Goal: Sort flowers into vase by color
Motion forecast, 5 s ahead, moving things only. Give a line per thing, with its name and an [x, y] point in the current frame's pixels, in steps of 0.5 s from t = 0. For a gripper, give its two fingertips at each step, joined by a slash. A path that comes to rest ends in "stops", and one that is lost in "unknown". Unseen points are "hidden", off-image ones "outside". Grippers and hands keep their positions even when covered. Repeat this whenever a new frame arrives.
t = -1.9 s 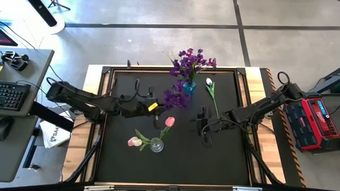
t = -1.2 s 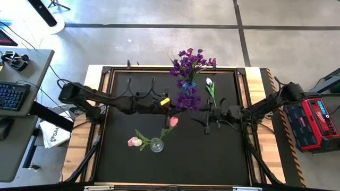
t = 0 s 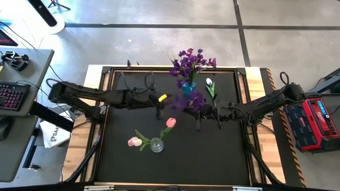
purple flower sprig: [190, 103] [206, 89] [198, 76] [198, 75] [197, 75] [196, 74] [195, 73] stops
left gripper: [174, 110]/[175, 99] [146, 117]/[148, 103] [141, 124]/[144, 110] stops
right gripper: [183, 110]/[183, 108] [193, 89]/[194, 88] [191, 79]/[192, 77] [189, 81]/[190, 80] [188, 83]/[189, 82] [187, 85]/[188, 83] [188, 83]/[189, 81] [189, 81]/[190, 79] [187, 82]/[188, 80] [190, 82]/[193, 74] [199, 89]/[203, 79]

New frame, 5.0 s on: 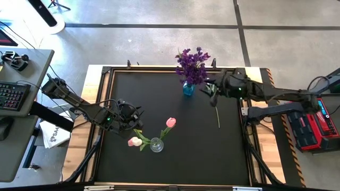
left gripper: [141, 124]/[144, 110] [142, 123]/[144, 109] [148, 117]/[150, 103] [165, 103]/[165, 90] [181, 90]/[180, 77] [191, 80]/[189, 70] [191, 77]/[190, 74] [189, 79]/[188, 72] [188, 80]/[187, 70] [178, 88]/[178, 76] [163, 100]/[164, 87]
right gripper: [199, 89]/[203, 79] [193, 95]/[195, 87] [195, 111]/[196, 103] [195, 113]/[196, 106] [195, 116]/[197, 109] [195, 117]/[197, 111] [195, 117]/[197, 111] [195, 117]/[197, 111] [194, 117]/[197, 111] [196, 114]/[199, 108] [200, 109]/[203, 103]

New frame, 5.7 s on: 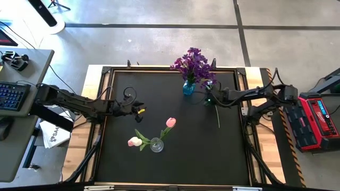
white tulip: [213, 98] [212, 98] [209, 101] [205, 104] [201, 112] [198, 130] [201, 134] [198, 132] [200, 129] [191, 126] [186, 122]
pale pink tulip: [139, 143] [139, 143] [139, 143] [139, 143] [139, 143] [139, 143] [143, 147] [159, 154] [154, 156] [156, 156] [157, 157]
cream tulip: [142, 141] [142, 141] [142, 141] [142, 141] [142, 141] [145, 142] [157, 143] [166, 141] [157, 144] [163, 140] [165, 140]
left gripper: [143, 117]/[144, 103] [143, 117]/[145, 104] [145, 115]/[145, 104] [147, 112]/[146, 105] [148, 112]/[147, 107] [152, 122]/[152, 114] [167, 133]/[168, 120] [180, 129]/[181, 115] [174, 132]/[174, 118] [180, 128]/[182, 116] [181, 121]/[182, 116]
right gripper: [205, 101]/[209, 96] [209, 100]/[211, 97] [209, 102]/[210, 100] [205, 106]/[206, 104] [202, 114]/[203, 111] [201, 130]/[201, 128] [200, 129]/[200, 126] [194, 127]/[194, 125] [194, 125]/[194, 123] [187, 122]/[187, 120] [183, 119]/[183, 117]

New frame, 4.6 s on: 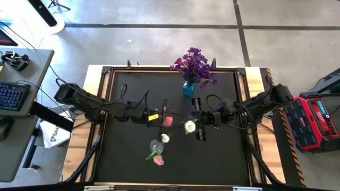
white tulip: [190, 126] [185, 121] [180, 121] [153, 129] [125, 135] [136, 130] [148, 124] [149, 132] [148, 131] [149, 128] [147, 128]
left gripper: [181, 127]/[183, 116] [182, 120]/[182, 115] [179, 118]/[179, 116] [158, 124]/[158, 122] [137, 131]/[137, 129] [145, 132]/[145, 130] [154, 133]/[154, 130] [153, 138]/[153, 131] [147, 142]/[147, 133] [146, 145]/[146, 136] [151, 148]/[150, 138]
right gripper: [186, 121]/[186, 119] [183, 118]/[183, 116] [182, 118]/[181, 112] [187, 123]/[185, 112] [194, 128]/[192, 115] [196, 127]/[195, 115] [198, 125]/[197, 114] stops

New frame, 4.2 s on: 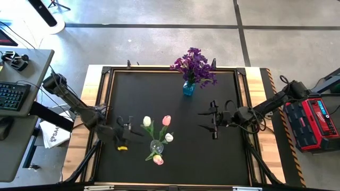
white tulip: [149, 128] [148, 128] [147, 128] [146, 129] [148, 129] [141, 113] [125, 88] [116, 73] [113, 69] [110, 70] [109, 72]
clear glass vase: [157, 146] [157, 146] [157, 146] [156, 146] [155, 146] [149, 124] [140, 97] [133, 86] [131, 84] [129, 85] [126, 85]
pink tulip: [164, 128] [164, 128] [165, 128] [165, 129] [168, 130] [163, 113] [145, 78] [132, 60] [127, 56] [124, 57] [122, 57]
pale pink tulip: [157, 157] [157, 157] [157, 157] [157, 157] [161, 157] [158, 131] [146, 98] [139, 79] [137, 73] [134, 73] [130, 73]
cream tulip: [166, 140] [166, 140] [166, 140] [166, 140] [169, 140] [162, 120] [146, 90] [137, 72] [134, 65] [131, 66] [127, 66]
left gripper: [143, 144]/[144, 135] [148, 147]/[148, 137] [153, 149]/[151, 138] [157, 152]/[154, 140] [156, 150]/[154, 142] [151, 127]/[148, 119] [142, 99]/[136, 94] [136, 88]/[129, 83] [134, 87]/[127, 82] [133, 87]/[126, 82] [131, 86]/[122, 82]

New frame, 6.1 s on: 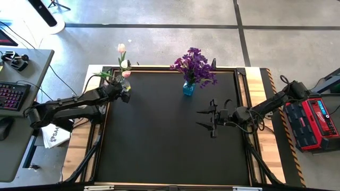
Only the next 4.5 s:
left gripper: [130, 86]/[117, 82] [140, 103]/[128, 97] [151, 119]/[146, 110] [155, 123]/[150, 111] [154, 118]/[150, 107] [143, 114]/[142, 102] [139, 111]/[139, 101] [138, 112]/[138, 102] [136, 114]/[136, 102] [134, 115]/[135, 103]
right gripper: [195, 123]/[196, 112] [203, 126]/[202, 119] [199, 128]/[199, 119] [207, 125]/[207, 123] [217, 123]/[216, 120] [219, 127]/[219, 125] stops

